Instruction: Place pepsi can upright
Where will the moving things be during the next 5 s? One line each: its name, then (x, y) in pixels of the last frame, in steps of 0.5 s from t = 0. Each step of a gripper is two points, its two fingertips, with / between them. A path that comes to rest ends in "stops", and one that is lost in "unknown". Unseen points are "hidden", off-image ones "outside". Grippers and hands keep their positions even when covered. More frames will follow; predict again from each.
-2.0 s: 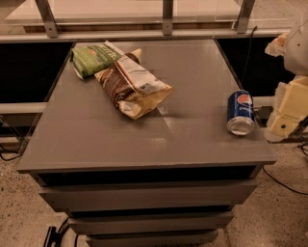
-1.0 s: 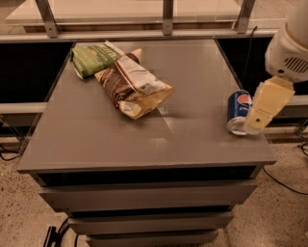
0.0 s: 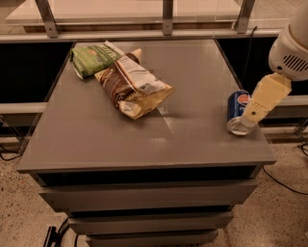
robot gripper with yellow fingers: (246, 123)/(281, 57) (233, 115)/(282, 61) (227, 110)/(283, 64) (225, 103)/(289, 67) (223, 95)/(299, 73) (222, 88)/(306, 79) (222, 85)/(306, 83) (219, 85)/(306, 94) (216, 91)/(300, 106) (213, 99)/(294, 114) (212, 105)/(289, 119)

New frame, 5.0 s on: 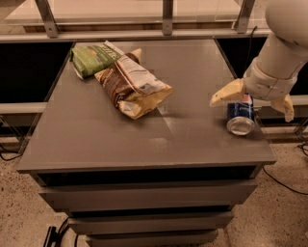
blue Pepsi can: (241, 112) (241, 112) (241, 112) (241, 112) (241, 112) (241, 112) (241, 112) (237, 112) (233, 111) stops
robot gripper with yellow fingers: (212, 105)/(289, 119) (210, 106)/(287, 119) (209, 107)/(284, 119) (205, 109)/(280, 118) (203, 110)/(275, 119) (208, 113)/(265, 119) (208, 113)/(261, 119) (212, 115)/(255, 119) (217, 117)/(250, 118) stops

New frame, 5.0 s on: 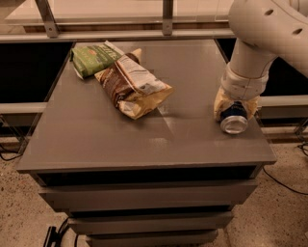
blue Pepsi can: (233, 111) (233, 111) (234, 107) (234, 100) (234, 93) (233, 83) (232, 84) (234, 87) (236, 89) stops
robot gripper with yellow fingers: (218, 119)/(250, 118) (217, 119)/(250, 118) (217, 114)/(250, 113) (217, 107)/(250, 104) (218, 100)/(251, 96) (216, 92)/(247, 88) (215, 93)/(245, 89) (218, 94)/(242, 88) (221, 95)/(239, 86) (222, 96)/(237, 84) (220, 96)/(235, 85)

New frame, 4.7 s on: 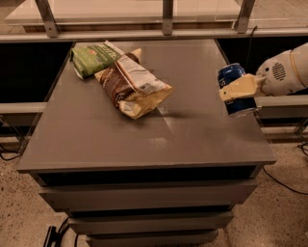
blue Pepsi can: (237, 90) (234, 91) (231, 89) (228, 88) (226, 88) (224, 89) (222, 89) (220, 91) (219, 95) (219, 97) (218, 98)
robot gripper with yellow fingers: (222, 96)/(237, 84) (219, 97)/(234, 85) (217, 98)/(230, 83) (216, 98)/(227, 82) (215, 99)/(225, 81) (213, 100)/(224, 81) (211, 101)/(221, 82) (209, 104)/(219, 84) (208, 107)/(218, 88) (207, 109)/(218, 89) (207, 111)/(217, 88)

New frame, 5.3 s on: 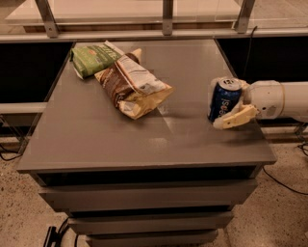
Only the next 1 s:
robot gripper with yellow fingers: (215, 125)/(213, 82) (225, 130)/(221, 77) (231, 128)/(225, 74)

